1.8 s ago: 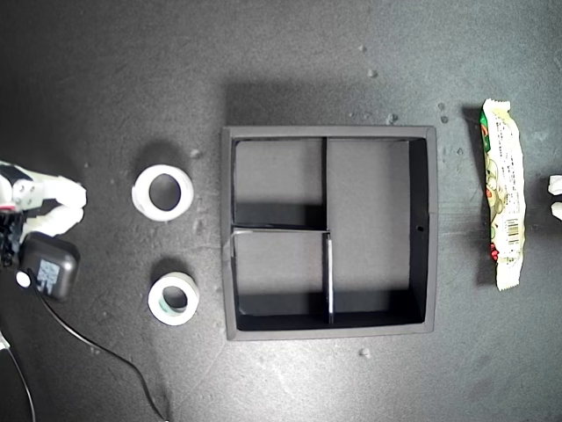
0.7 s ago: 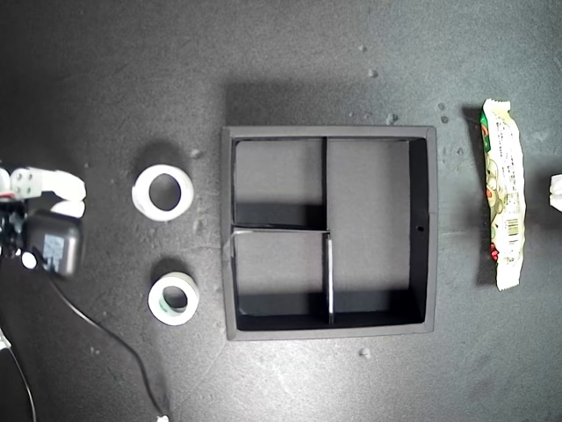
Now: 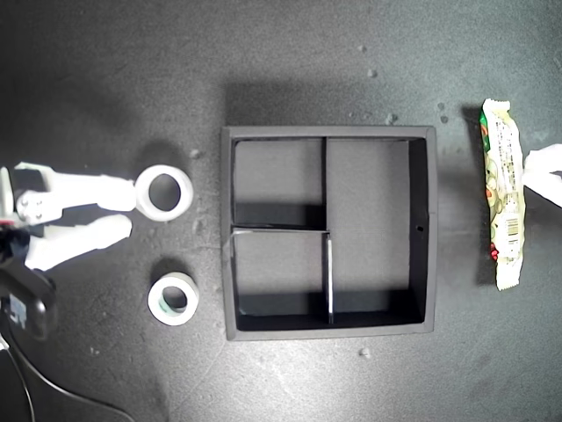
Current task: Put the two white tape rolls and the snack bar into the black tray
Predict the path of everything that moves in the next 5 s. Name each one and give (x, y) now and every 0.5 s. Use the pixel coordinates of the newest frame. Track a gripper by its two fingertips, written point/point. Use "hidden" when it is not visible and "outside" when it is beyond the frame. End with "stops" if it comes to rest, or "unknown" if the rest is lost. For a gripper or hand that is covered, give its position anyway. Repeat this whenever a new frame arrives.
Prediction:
white tape roll: (162, 193) (162, 193) (162, 193) (162, 191) (164, 189) (209, 203) (258, 217) (277, 188) (268, 188) stops
wrapped snack bar: (503, 194) (503, 194) (503, 194) (503, 194) (504, 194) (501, 191) (515, 230) (420, 308) (370, 275) (353, 242) (353, 242)
left gripper: (135, 200)/(131, 224) (157, 200)/(142, 230) (173, 199)/(149, 232) (168, 195)/(142, 221) (168, 196)/(155, 211) (216, 211)/(202, 229) (262, 222)/(247, 241) (279, 196)/(265, 213) (282, 193)/(256, 220) (212, 271)/(178, 316) (191, 292)/(162, 325)
right gripper: (525, 169)/(523, 178) (500, 184)/(516, 193) (480, 201)/(512, 207) (480, 210)/(523, 215) (482, 187)/(527, 196) (476, 183)/(515, 194) (489, 229)/(527, 239) (386, 315)/(432, 320) (344, 280)/(393, 290) (425, 263)/(470, 275) (460, 261)/(491, 278)

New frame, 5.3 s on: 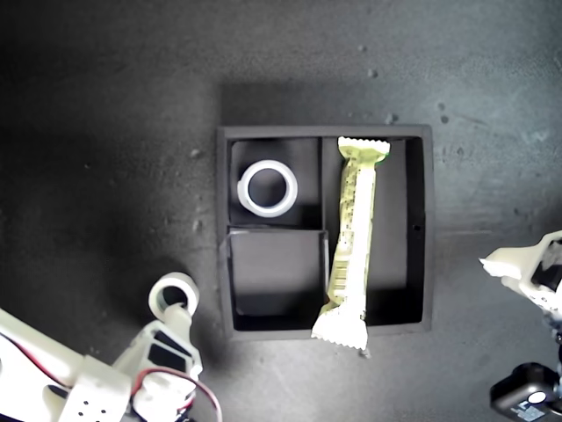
white tape roll: (174, 298) (162, 282) (162, 282) (162, 282) (172, 284) (158, 291) (189, 291) (276, 282) (283, 275) (298, 267) (298, 267)
left gripper: (178, 305)/(153, 331) (163, 289)/(140, 320) (167, 291)/(142, 321) (159, 278)/(134, 314) (166, 277)/(147, 306) (154, 285)/(140, 307) (186, 287)/(174, 305) (275, 279)/(258, 299) (272, 274)/(249, 301) (212, 260)/(200, 287) (59, 199)/(54, 215)
right gripper: (480, 260)/(503, 280) (478, 278)/(487, 288) (473, 274)/(484, 285) (474, 278)/(485, 289) (473, 278)/(483, 289) (471, 284)/(481, 294) (468, 292)/(479, 302) (465, 298)/(475, 307) (468, 290)/(478, 300) (494, 270)/(503, 281) (557, 232)/(559, 243)

